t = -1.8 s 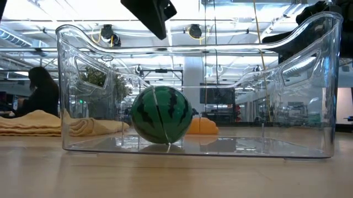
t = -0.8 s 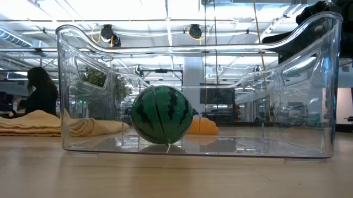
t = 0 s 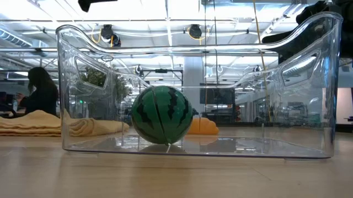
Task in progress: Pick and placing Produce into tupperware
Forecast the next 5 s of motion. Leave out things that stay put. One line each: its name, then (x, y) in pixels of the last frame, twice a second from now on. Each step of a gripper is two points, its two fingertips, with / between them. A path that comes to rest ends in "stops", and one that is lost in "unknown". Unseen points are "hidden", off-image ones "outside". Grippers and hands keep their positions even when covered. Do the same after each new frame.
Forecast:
robot's left gripper: outside (109, 8)/(109, 8) (97, 7)/(97, 7) (89, 8)/(89, 8) (87, 21)/(87, 21) (89, 35)/(89, 35) (89, 52)/(89, 52) stops
robot's right gripper: (262, 44)/(262, 44) (262, 45)/(262, 45) (262, 45)/(262, 45) (262, 45)/(262, 45) (262, 45)/(262, 45) (261, 49)/(261, 49) (261, 49)/(261, 49) (260, 49)/(260, 49) (258, 42)/(257, 43) (240, 31)/(240, 31) (220, 34)/(220, 34)

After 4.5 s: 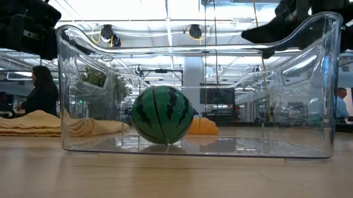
robot's right gripper: (240, 31)/(240, 31) (220, 34)/(220, 34) (211, 34)/(211, 34) (205, 33)/(205, 33) (196, 36)/(196, 36) (189, 36)/(189, 36) (184, 33)/(184, 33) (183, 49)/(183, 49) (195, 63)/(195, 63) (193, 75)/(193, 75) (203, 73)/(203, 73)

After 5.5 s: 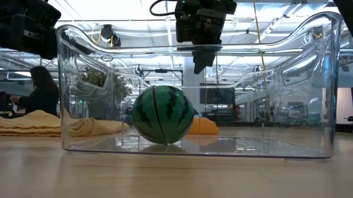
robot's right gripper: (197, 71)/(197, 72) (197, 68)/(196, 75) (197, 85)/(196, 92) (194, 82)/(193, 92) (199, 97)/(198, 103) (198, 104)/(198, 110) (196, 107)/(197, 111) (199, 113)/(200, 117) stops

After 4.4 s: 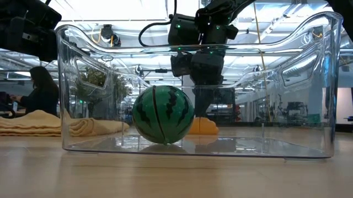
orange toy bread: (200, 127) (200, 127) (200, 127) (200, 127) (200, 127) (200, 127) (200, 127) (200, 127) (195, 121) (199, 120) (191, 106)
robot's right gripper: (199, 113)/(199, 117) (199, 113)/(199, 117) (196, 115)/(195, 119) (196, 119)/(196, 122) (202, 122)/(202, 125) (205, 134)/(205, 135) (205, 135)/(205, 135) (205, 134)/(205, 135) (197, 123)/(198, 125) (201, 122)/(201, 124) (192, 107)/(193, 110)

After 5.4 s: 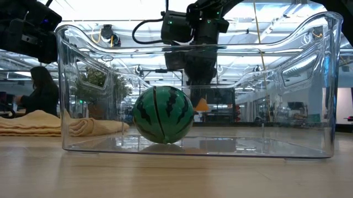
orange toy bread: (191, 103) (190, 82) (196, 69) (199, 59) (203, 49) (207, 41) (211, 27) (211, 14) (209, 16) (208, 21) (206, 34)
robot's right gripper: (195, 106)/(195, 109) (192, 82)/(193, 88) (198, 69)/(198, 76) (203, 64)/(203, 72) (206, 46)/(205, 56) (211, 44)/(210, 54) (216, 25)/(214, 39) (215, 10)/(212, 27) outside/(211, 19) (213, 20)/(210, 36) (213, 40)/(210, 54)

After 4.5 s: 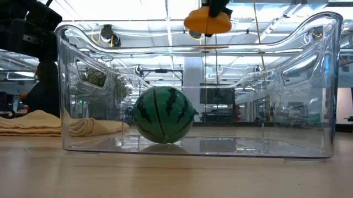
orange toy bread: (208, 21) (206, 34) (204, 47) (205, 64) (204, 70) (204, 65) (204, 59) (204, 63) (201, 65) (205, 75) (209, 87)
robot's right gripper: (213, 20)/(210, 36) (213, 40)/(210, 54) (211, 44)/(208, 57) (209, 65)/(207, 76) (209, 75)/(207, 85) (214, 72)/(210, 83) (210, 60)/(206, 73) (209, 56)/(206, 70) (210, 69)/(207, 82) (213, 83)/(210, 94) (215, 92)/(213, 102)

